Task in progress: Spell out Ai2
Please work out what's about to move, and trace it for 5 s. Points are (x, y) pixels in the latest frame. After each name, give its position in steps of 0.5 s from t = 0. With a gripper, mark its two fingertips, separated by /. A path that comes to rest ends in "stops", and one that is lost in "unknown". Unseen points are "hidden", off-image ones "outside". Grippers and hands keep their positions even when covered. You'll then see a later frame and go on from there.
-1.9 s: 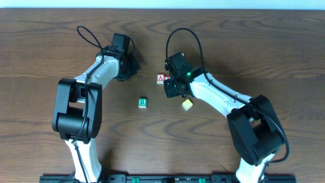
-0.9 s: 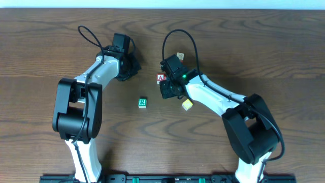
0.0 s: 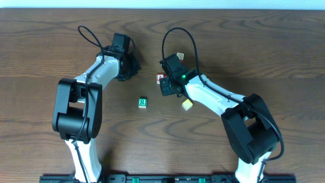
robot's left gripper: (134, 71)/(134, 71) (134, 71)/(134, 71) (141, 74)/(142, 74) (152, 76)/(153, 75) (154, 74)/(155, 74) (154, 74)/(155, 74) (156, 73)/(156, 73) (146, 73)/(147, 73) (140, 90)/(146, 91) (122, 104)/(149, 108) (111, 104)/(139, 107)
robot's right gripper: (168, 86)/(168, 86) (168, 84)/(168, 84) (166, 74)/(166, 74) (189, 63)/(189, 63) (190, 64)/(190, 64) (190, 64)/(190, 64) (190, 64)/(190, 64) (197, 65)/(197, 65) (219, 104)/(227, 102) (216, 125)/(245, 119) (216, 125)/(245, 119)

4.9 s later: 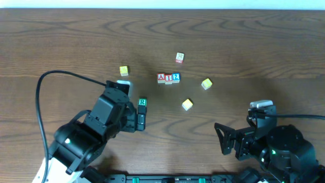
robot's left gripper: (119, 105)/(146, 109) (76, 110)/(105, 109) (89, 115)/(113, 116) (88, 113)/(112, 114) stops
robot's right gripper: (216, 125)/(245, 119) (216, 126)/(245, 119) (215, 126)/(244, 119) (215, 126)/(244, 119) (215, 126)/(244, 119) (218, 126)/(247, 119) (237, 115)/(268, 116) (232, 126)/(259, 129) (226, 127)/(251, 131) stops

